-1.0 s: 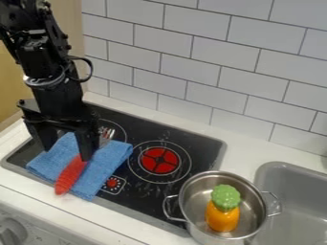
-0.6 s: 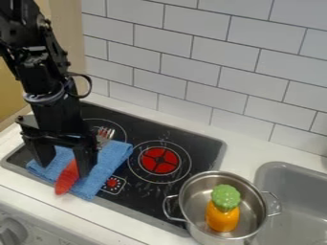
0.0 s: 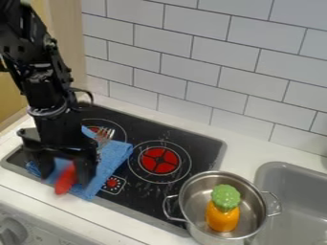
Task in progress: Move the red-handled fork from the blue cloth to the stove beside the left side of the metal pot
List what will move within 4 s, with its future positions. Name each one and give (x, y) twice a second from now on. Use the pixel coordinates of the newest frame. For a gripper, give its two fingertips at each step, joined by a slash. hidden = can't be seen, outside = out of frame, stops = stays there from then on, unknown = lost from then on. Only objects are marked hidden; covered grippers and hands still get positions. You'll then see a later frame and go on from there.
red-handled fork: (82, 162) (82, 160) (81, 150) (87, 140) (119, 131) (151, 122) (177, 134) (183, 150) (184, 160)
black robot gripper: (45, 177)/(84, 186) (51, 179)/(77, 185) (52, 169)/(75, 175) (59, 160)/(81, 165) (93, 152)/(115, 156) (128, 143)/(149, 148) (155, 153)/(179, 158) (162, 167)/(190, 172) (162, 174)/(197, 180)

